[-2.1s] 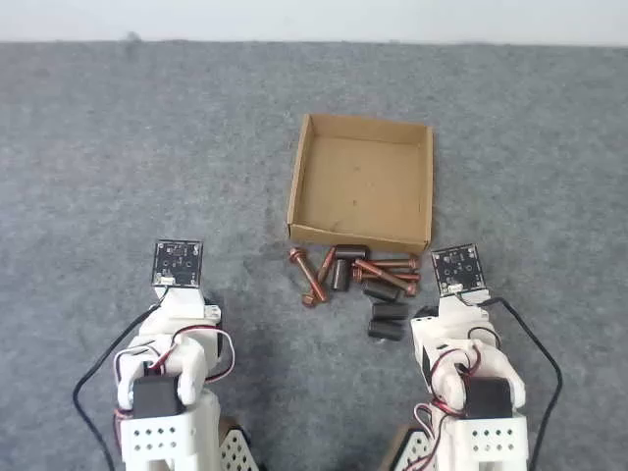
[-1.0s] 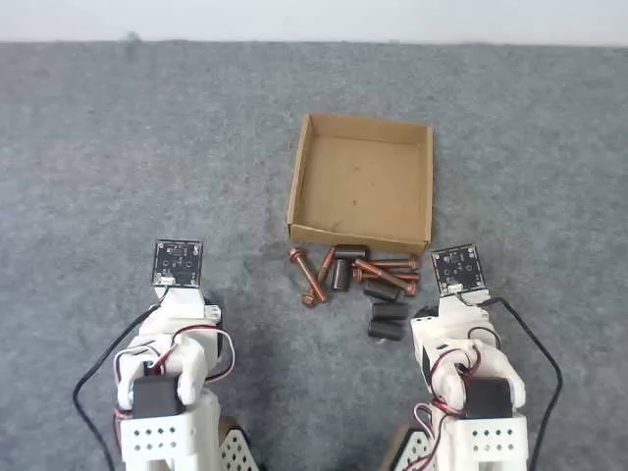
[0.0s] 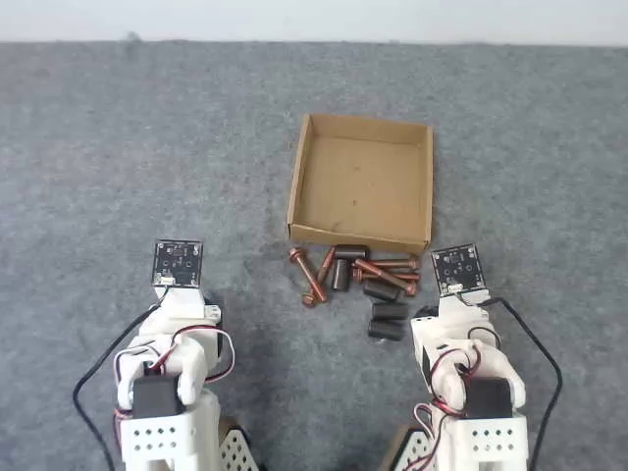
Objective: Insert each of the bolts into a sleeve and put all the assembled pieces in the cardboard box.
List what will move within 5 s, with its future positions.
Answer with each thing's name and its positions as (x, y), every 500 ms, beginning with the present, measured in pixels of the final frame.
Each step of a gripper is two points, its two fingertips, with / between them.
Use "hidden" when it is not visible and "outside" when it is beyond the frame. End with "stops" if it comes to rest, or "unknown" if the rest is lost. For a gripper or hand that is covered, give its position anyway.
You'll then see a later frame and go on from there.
left gripper: (199, 300)/(207, 300) (199, 300)/(207, 300) (195, 300)/(203, 300) (178, 302)/(186, 301) (173, 305)/(181, 305) (172, 308)/(179, 308) (173, 304)/(181, 304) (171, 297)/(179, 298) stops
right gripper: (425, 309)/(433, 307) (423, 310)/(431, 308) (416, 313)/(424, 311) (395, 325)/(402, 321) (400, 325)/(407, 320) (397, 319)/(404, 314) (385, 316)/(392, 309) (380, 325)/(387, 317) (383, 331)/(387, 317) (383, 339)/(387, 317) (383, 341)/(387, 314)

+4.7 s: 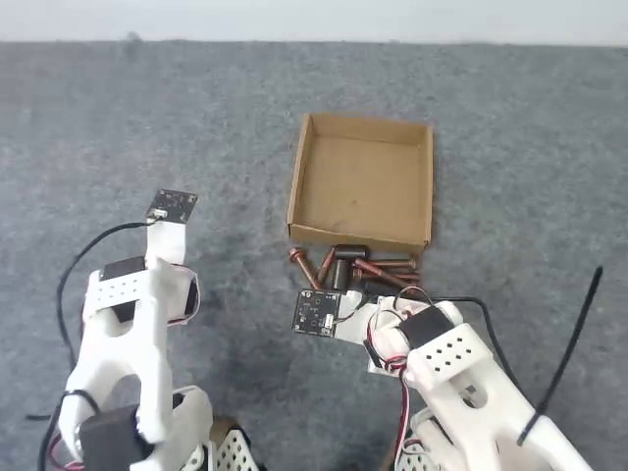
left gripper: (170, 296)/(178, 297) (170, 296)/(178, 297) (170, 296)/(178, 297) (170, 296)/(178, 297) (170, 296)/(178, 297) (182, 289)/(192, 290) (213, 270)/(227, 270) (244, 252)/(262, 251) (270, 243)/(293, 241) (286, 250)/(314, 245) (292, 251)/(316, 246)
right gripper: (383, 341)/(387, 318) (383, 340)/(387, 312) (379, 335)/(387, 301) (375, 328)/(387, 291) (375, 324)/(387, 293) (381, 320)/(390, 301) (395, 315)/(407, 299) (409, 309)/(423, 297) (417, 306)/(432, 295) stops

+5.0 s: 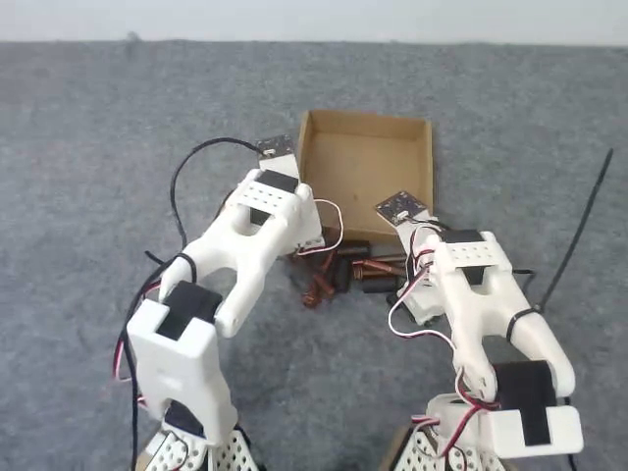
copper bolt: (312, 273) (286, 271) (278, 272) (278, 273) (276, 271) (271, 272) (257, 270) (239, 260) stops
left gripper: (292, 251)/(316, 246) (253, 246)/(278, 242) (245, 243)/(272, 237) (251, 258)/(277, 250) (250, 261)/(274, 251) (253, 259)/(270, 251) (250, 252)/(262, 251) (235, 242)/(247, 243) (232, 243)/(243, 244) (231, 245)/(246, 245) (230, 247)/(249, 243)

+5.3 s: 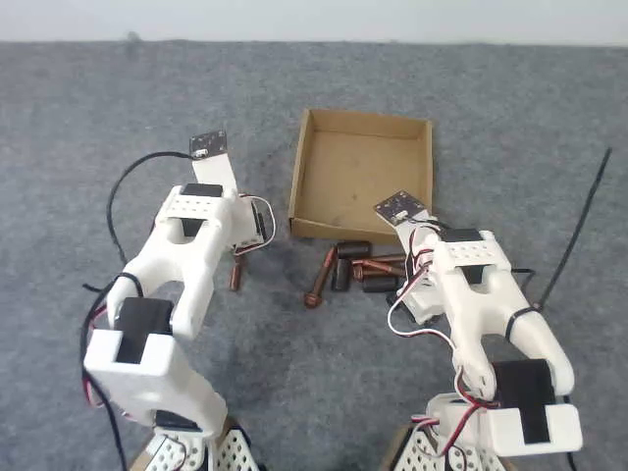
black sleeve: hidden hidden hidden hidden hidden hidden hidden (457, 101) (420, 110) (380, 157) (354, 206)
right gripper: (416, 305)/(432, 294) (416, 305)/(432, 294) (417, 306)/(433, 295) (474, 282)/(490, 272) (489, 217)/(506, 208) (479, 156)/(497, 148) (468, 114)/(487, 111) (446, 100)/(467, 101) (410, 108)/(431, 109) (370, 156)/(391, 153) (343, 205)/(364, 199)

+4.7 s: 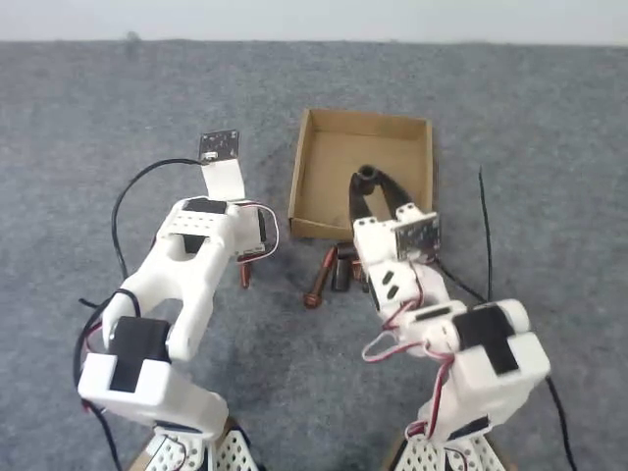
copper bolt: (244, 258) (244, 258) hidden hidden hidden (288, 158) (286, 166) (299, 176) (311, 185) (321, 193) (322, 194)
black sleeve: (366, 179) (345, 225) (339, 230) (332, 236) (330, 238) (328, 239) (323, 241) hidden hidden hidden hidden
left gripper: (237, 243)/(249, 242) (237, 243)/(249, 242) (235, 221)/(247, 220) (233, 198)/(245, 197) (254, 173)/(266, 173) (280, 151)/(294, 153) (278, 158)/(293, 161) (291, 168)/(306, 171) (304, 178)/(318, 181) (314, 186)/(329, 190) (315, 186)/(330, 190)
right gripper: (356, 178)/(377, 173) (335, 224)/(356, 217) (328, 230)/(349, 223) (322, 236)/(342, 229) (319, 238)/(339, 232) (318, 239)/(338, 232) (312, 243)/(333, 236) stops

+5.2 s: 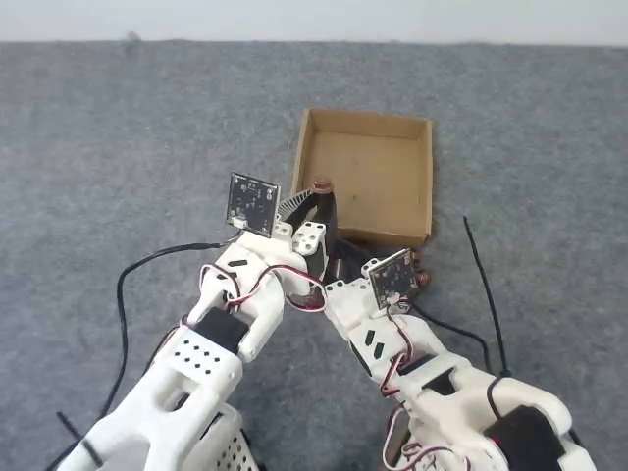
copper bolt: (322, 197) (321, 209) (324, 223) (324, 228) (325, 231) (329, 236) (331, 241) (331, 241) (339, 234) (382, 201) (402, 185)
black sleeve: hidden hidden hidden hidden hidden (329, 243) (331, 244) (331, 244) (339, 237) (381, 205) (401, 189)
left gripper: (315, 190)/(330, 194) (313, 202)/(328, 206) (317, 217)/(332, 222) (316, 222)/(332, 227) (317, 224)/(334, 230) (320, 224)/(344, 234) (313, 222)/(349, 237) (267, 209)/(307, 216) (242, 218)/(263, 220) (236, 261)/(243, 262) (212, 272)/(219, 272)
right gripper: (312, 244)/(333, 237) (312, 244)/(333, 237) (314, 244)/(335, 237) (314, 244)/(335, 237) (316, 244)/(336, 237) (319, 244)/(340, 237) (320, 244)/(341, 237) (320, 244)/(341, 237) (328, 236)/(350, 230) (370, 202)/(394, 201) (389, 186)/(414, 184)

